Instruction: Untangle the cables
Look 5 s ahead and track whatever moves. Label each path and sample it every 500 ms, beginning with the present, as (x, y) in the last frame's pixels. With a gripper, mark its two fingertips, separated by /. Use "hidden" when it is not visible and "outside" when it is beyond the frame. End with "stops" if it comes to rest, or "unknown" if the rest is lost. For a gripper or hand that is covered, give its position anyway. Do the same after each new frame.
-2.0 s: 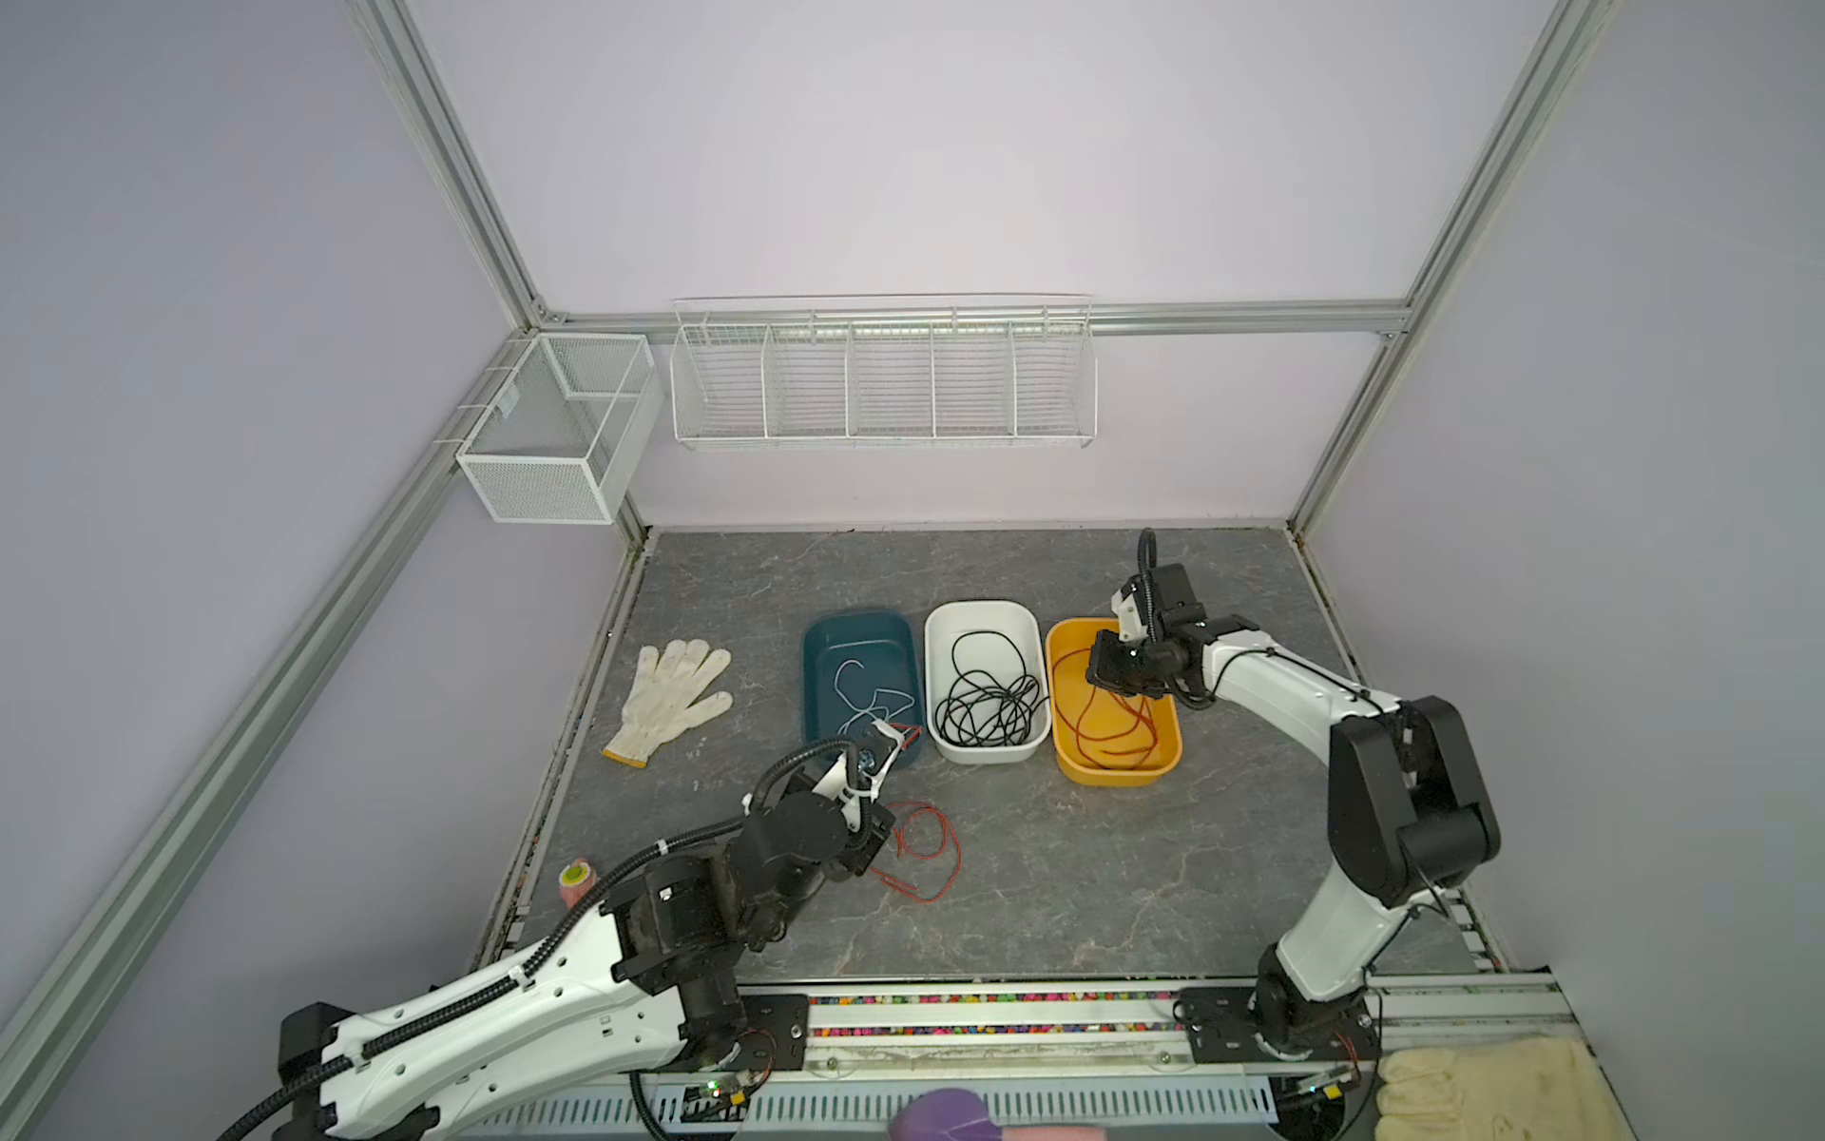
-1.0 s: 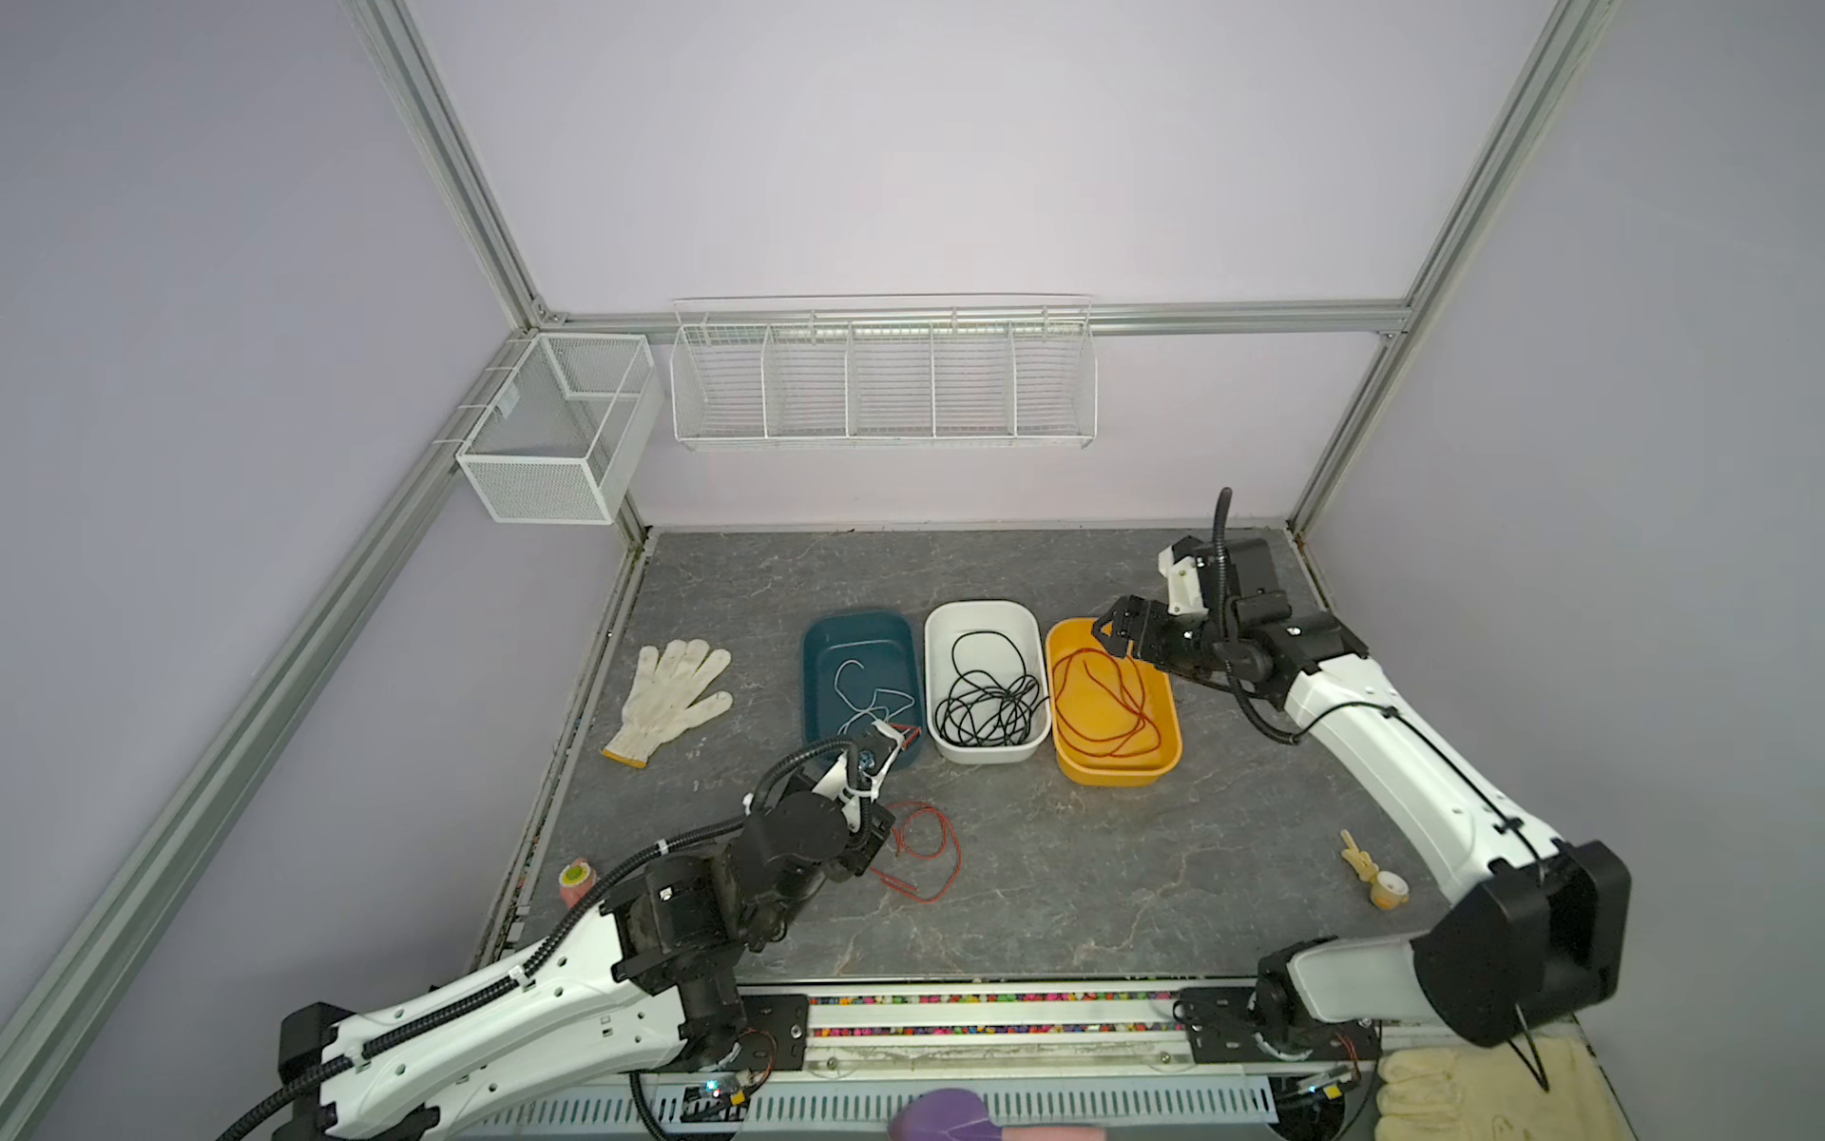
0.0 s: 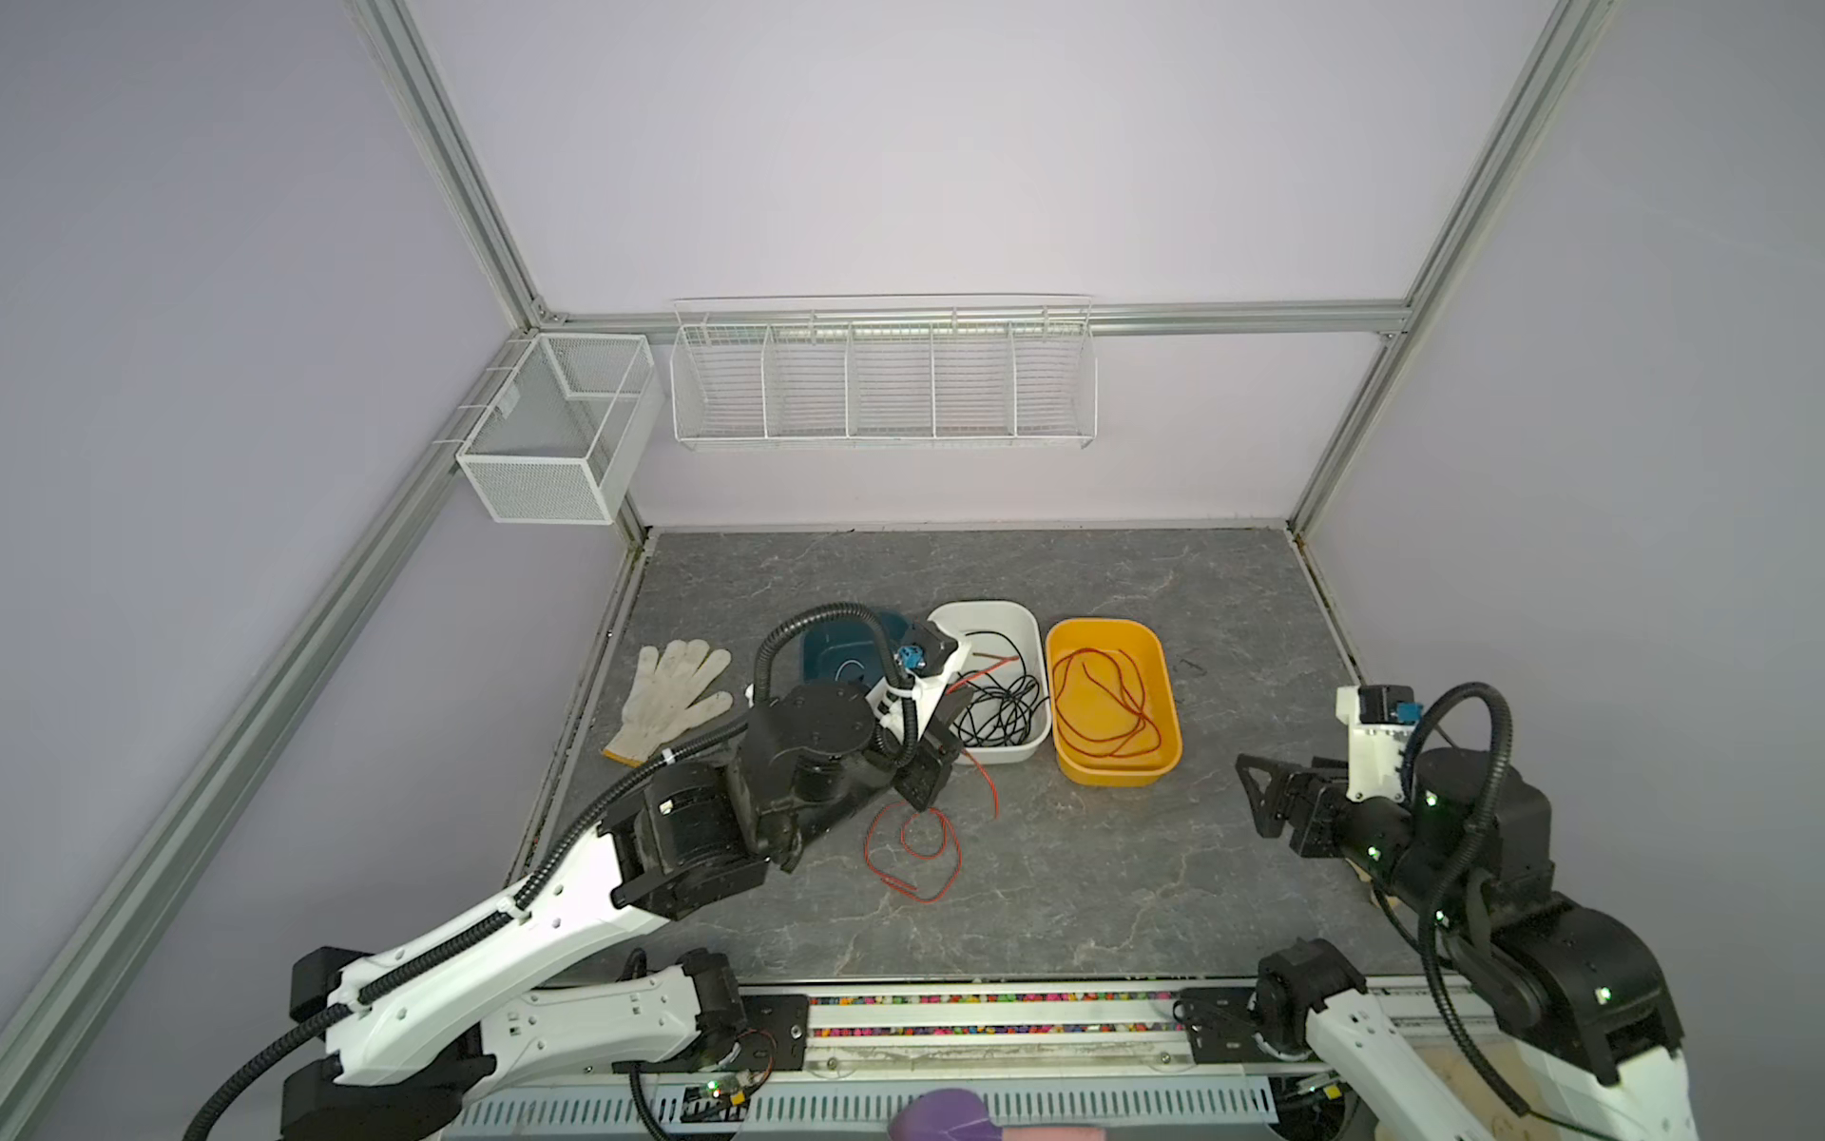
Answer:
red cable: (978, 727) (1084, 673) (1120, 667) (1135, 671) (1134, 681) (1129, 692) stops
robot's left gripper: (966, 691)/(969, 693) (1068, 647)/(1071, 649) (1134, 625)/(1136, 627) (1143, 631)/(1145, 633) (1149, 644)/(1150, 645) (1139, 660)/(1141, 662) (1123, 676)/(1125, 678) (1109, 677)/(1123, 685) (1106, 648)/(1129, 664) (1028, 559)/(1078, 583) (845, 603)/(929, 622)
robot's right gripper: (1239, 759)/(1311, 762) (1255, 780)/(1329, 785) (1275, 788)/(1351, 795) (1279, 788)/(1355, 798) (1278, 790)/(1353, 798) (1277, 790)/(1351, 798) (1277, 790)/(1351, 798) (1277, 790)/(1350, 798) (1276, 790)/(1350, 798) (1269, 787)/(1343, 794) (1213, 759)/(1279, 761)

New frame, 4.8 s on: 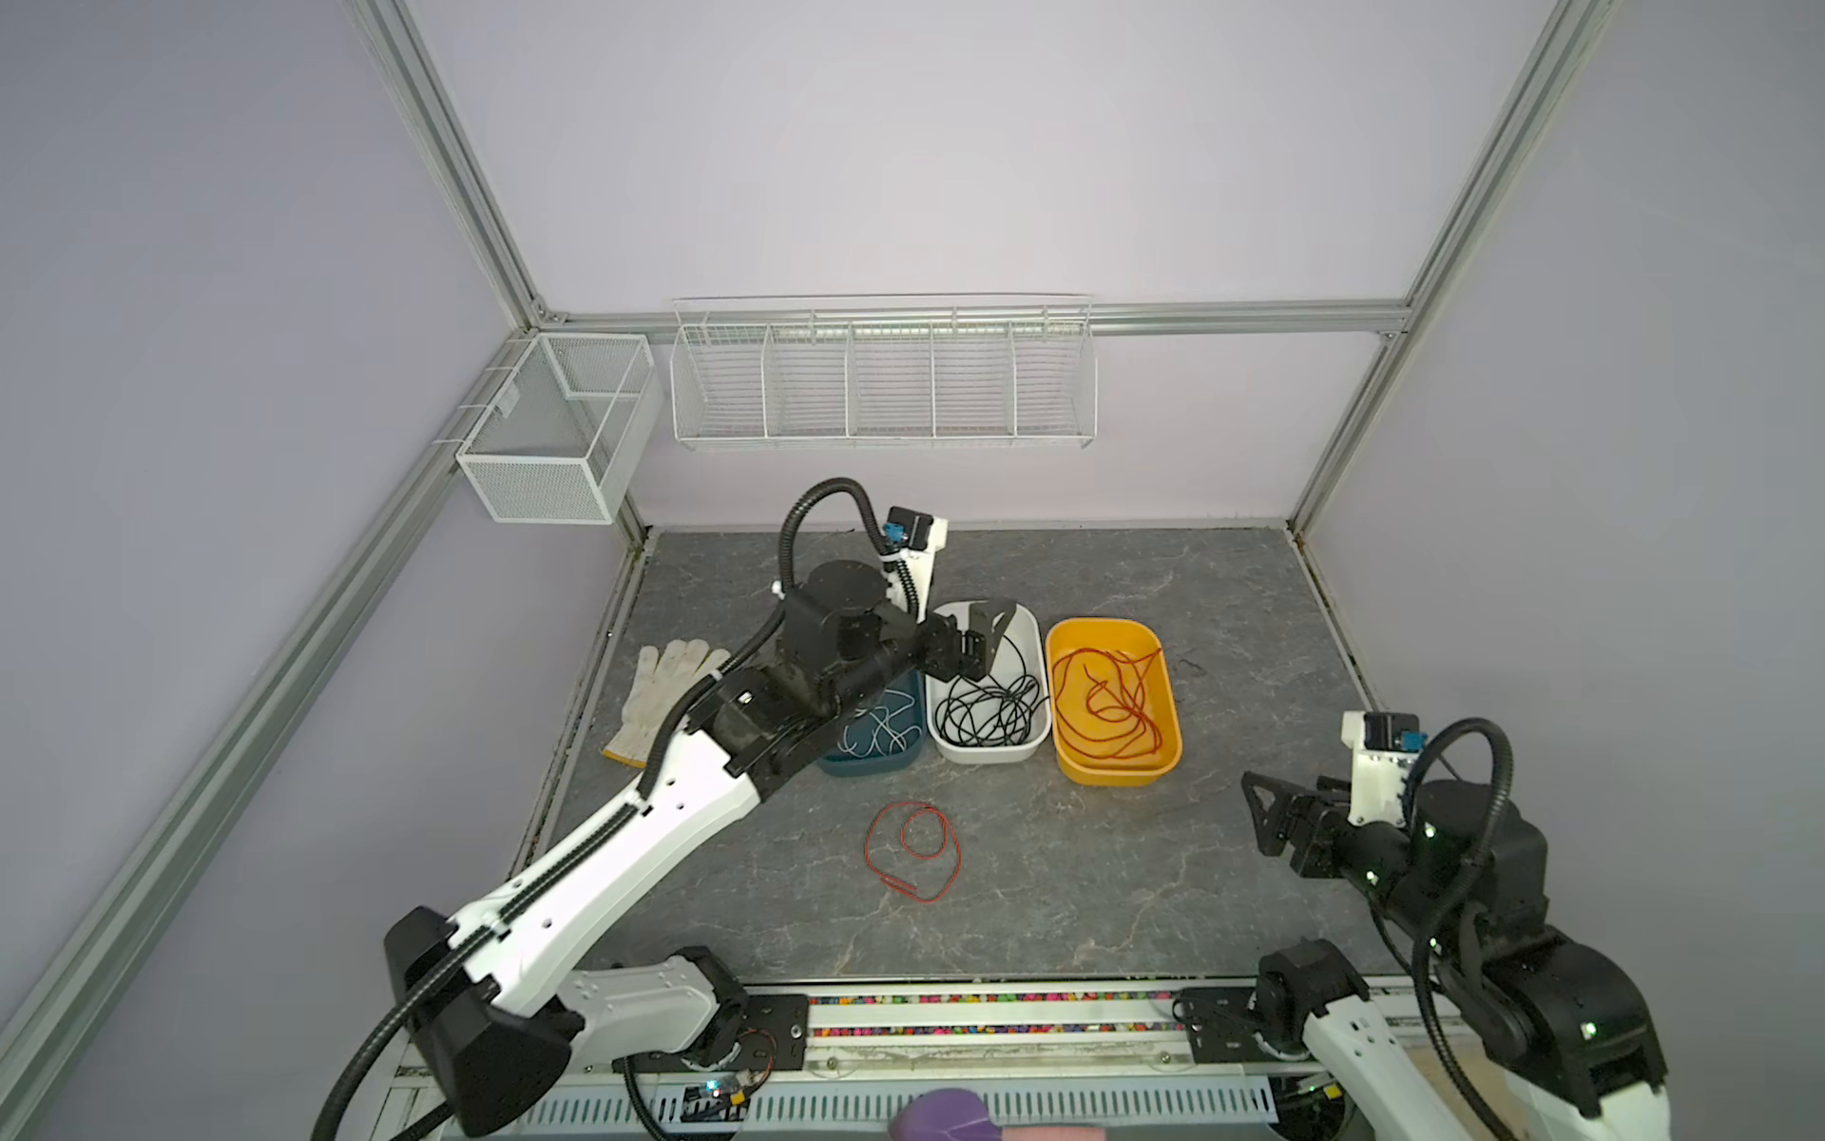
looped red cable: (912, 850) (912, 850) (912, 850) (912, 850) (912, 850) (912, 850) (909, 848) (902, 844) (918, 832) (943, 814) (1004, 770)
robot's left gripper: (933, 578)/(1009, 605) (737, 679)/(828, 678) (668, 735)/(761, 717) (665, 736)/(757, 718) (671, 733)/(763, 717) (673, 733)/(766, 718) (673, 733)/(766, 719) (673, 732)/(766, 719) (674, 732)/(766, 719) (677, 732)/(769, 719) (695, 730)/(786, 722)
robot's right gripper: (1244, 776)/(1316, 781) (1145, 757)/(1206, 746) (1002, 810)/(1061, 775) (935, 839)/(984, 803) (931, 835)/(966, 811) (930, 829)/(950, 816) (934, 822)/(940, 818) (933, 823)/(936, 821) (923, 817)/(926, 814) (967, 789)/(970, 786) (1039, 755)/(1042, 752)

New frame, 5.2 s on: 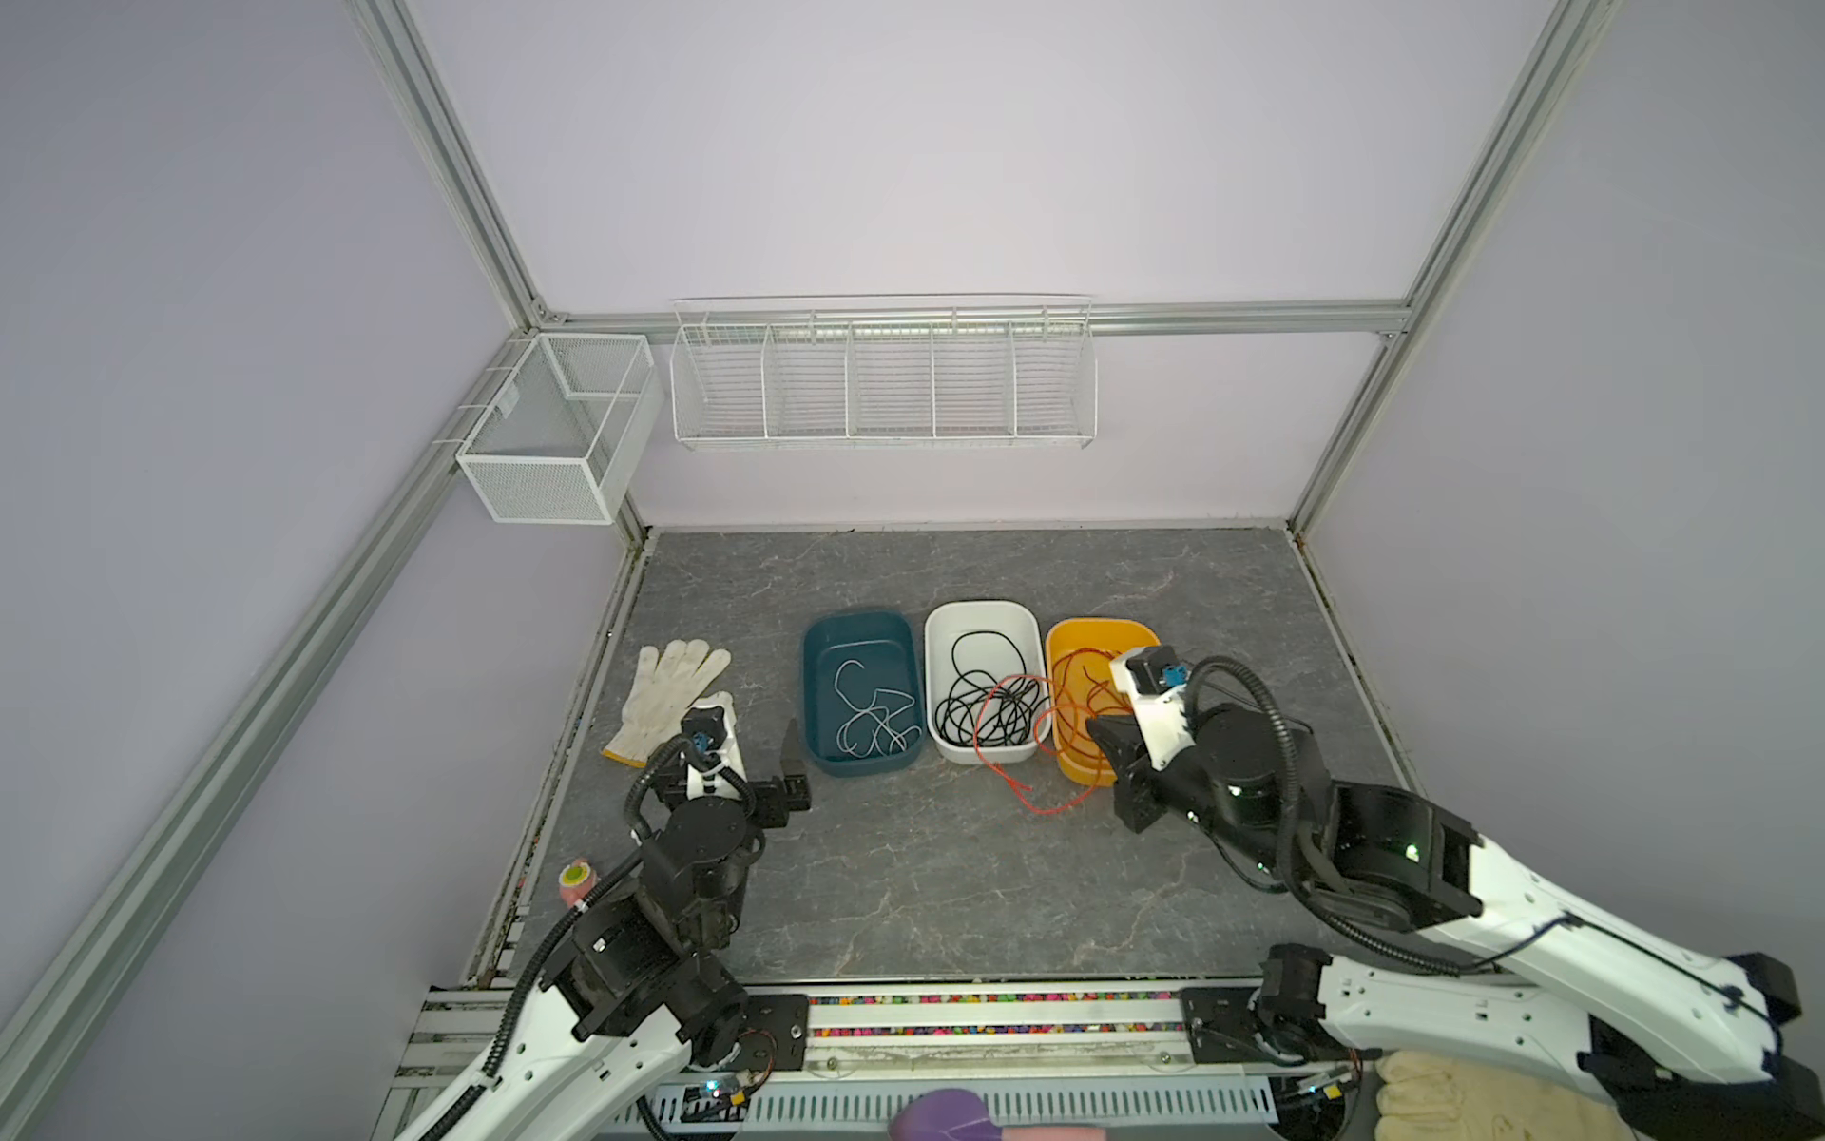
looped red cable: (1038, 745) (1115, 685) (1111, 687) (1106, 691) stops
robot's left gripper: (703, 729)/(793, 724) (714, 729)/(803, 727) (715, 729)/(804, 727) (720, 729)/(808, 729) (721, 728)/(809, 729) (724, 728)/(812, 729) (725, 728)/(813, 730) (726, 729)/(813, 730) (734, 718)/(821, 714) (738, 702)/(823, 691) (687, 690)/(763, 667)
robot's right gripper: (1088, 724)/(1091, 722) (1181, 674)/(1184, 673) (1169, 667)/(1172, 668) (1157, 674)/(1160, 676) (1134, 686)/(1136, 687) (1126, 709)/(1129, 710) (1124, 671)/(1152, 682) (1136, 630)/(1197, 645) (1188, 648)/(1253, 656) (1199, 693)/(1266, 699) (1213, 718)/(1282, 728)

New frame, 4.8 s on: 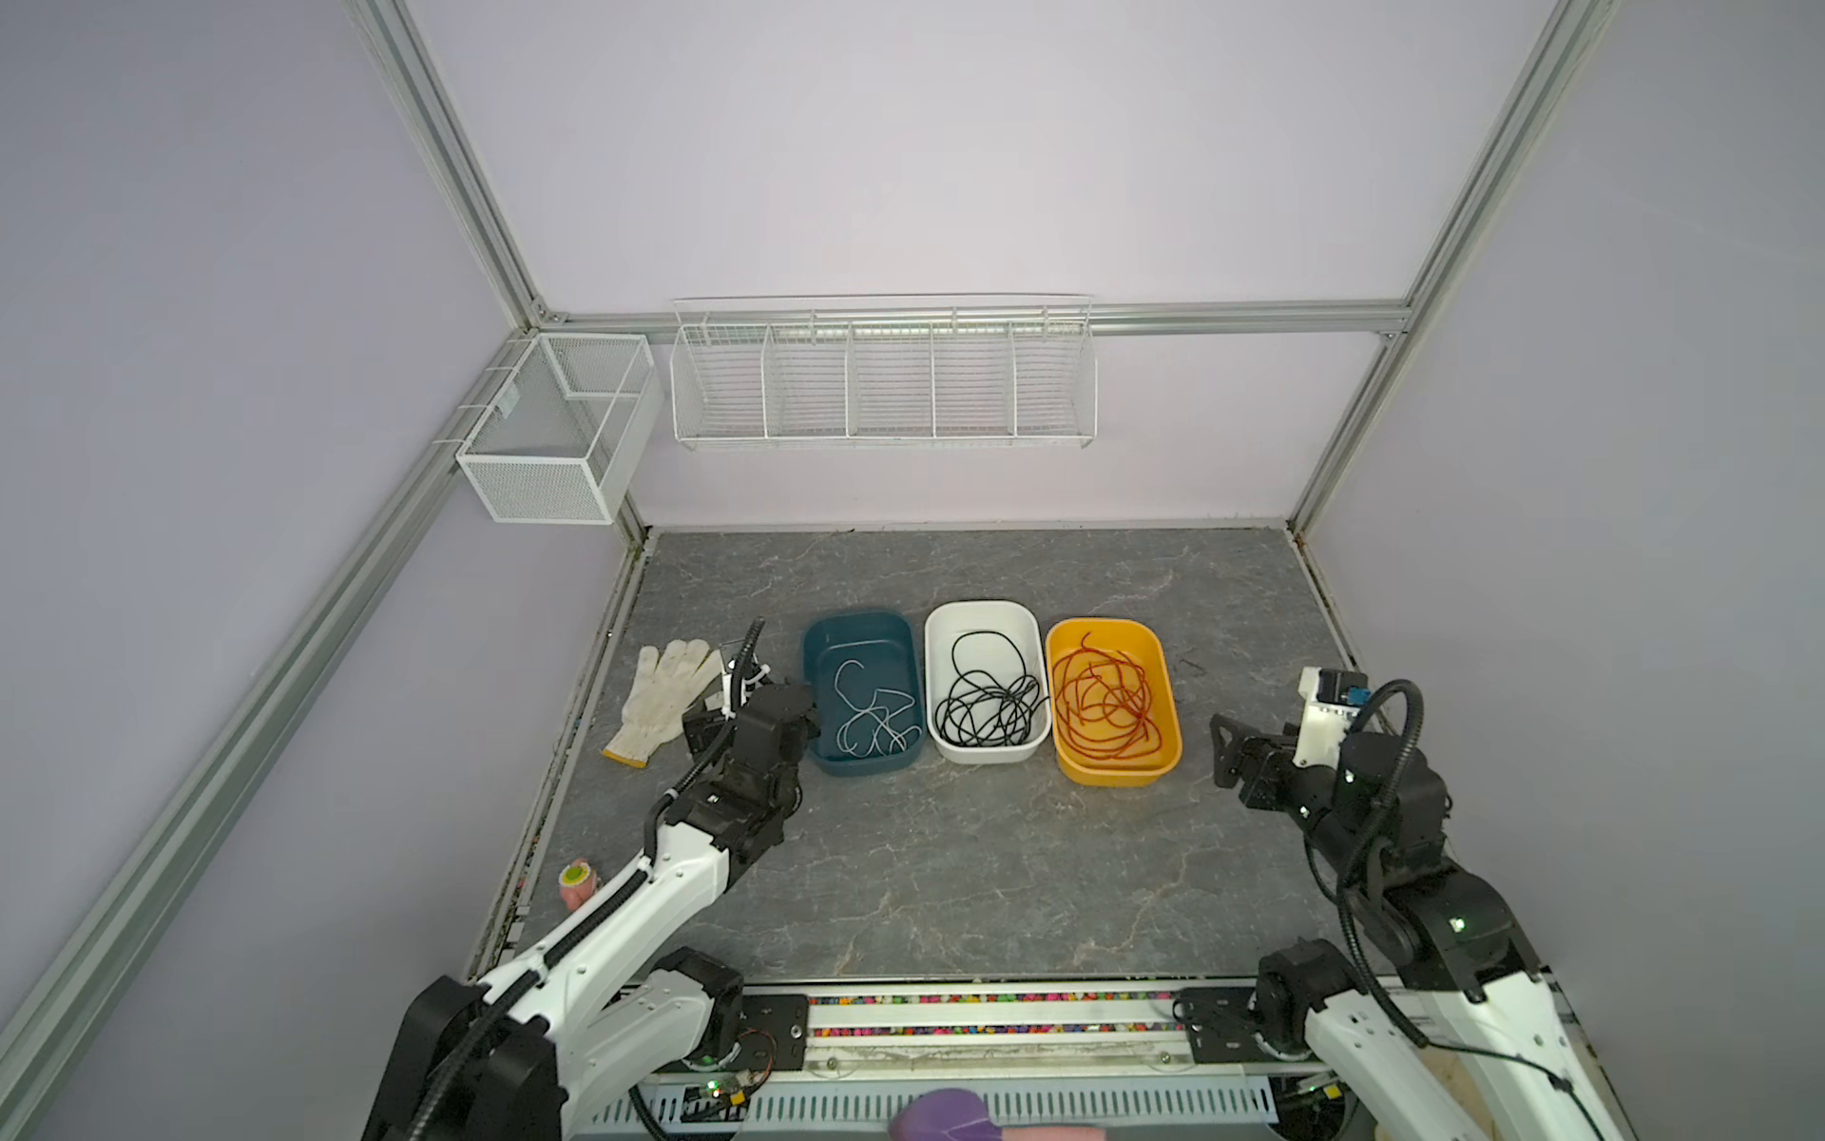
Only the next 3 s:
robot's left gripper: (706, 703)/(784, 683) (673, 700)/(747, 680) (685, 684)/(758, 668) stops
robot's right gripper: (1213, 718)/(1282, 727) (1210, 719)/(1277, 730) (1211, 714)/(1280, 726) (1213, 701)/(1284, 713) (1203, 687)/(1271, 694) (1198, 677)/(1261, 681) (1194, 673)/(1256, 675)

